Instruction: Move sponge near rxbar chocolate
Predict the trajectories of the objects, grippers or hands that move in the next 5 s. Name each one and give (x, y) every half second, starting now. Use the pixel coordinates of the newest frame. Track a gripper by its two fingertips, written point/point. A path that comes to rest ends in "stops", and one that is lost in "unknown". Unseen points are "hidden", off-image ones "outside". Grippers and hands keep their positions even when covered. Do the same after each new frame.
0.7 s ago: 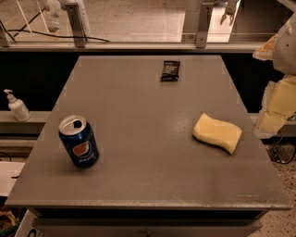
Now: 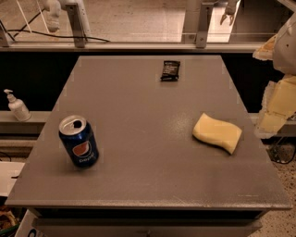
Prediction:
yellow sponge: (217, 133) (217, 133) (217, 133) (217, 133) (217, 133) (217, 133) (217, 133) (217, 132) (220, 118) (224, 100) (222, 94)
robot gripper with yellow fingers: (254, 55)/(259, 135) (252, 66)/(251, 139) (245, 77)/(242, 145) (235, 87)/(232, 152) (225, 97)/(222, 159) (221, 102)/(219, 163) (216, 112)/(213, 161) (214, 117)/(211, 148) (216, 104)/(212, 129) (219, 87)/(216, 111) (218, 81)/(214, 105)

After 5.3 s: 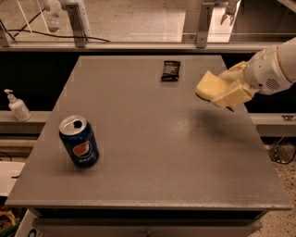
yellow sponge: (220, 90) (216, 79) (208, 76) (201, 76) (197, 78) (195, 77) (192, 77) (189, 76) stops
robot gripper with yellow fingers: (216, 77)/(212, 101) (212, 68)/(208, 88) (205, 66)/(201, 84) (199, 67)/(194, 84) (195, 69)/(191, 85) (193, 69)/(188, 85) (189, 68)/(185, 84) (188, 65)/(182, 86) (190, 56)/(182, 91) (201, 53)/(192, 88) (220, 51)/(208, 87)

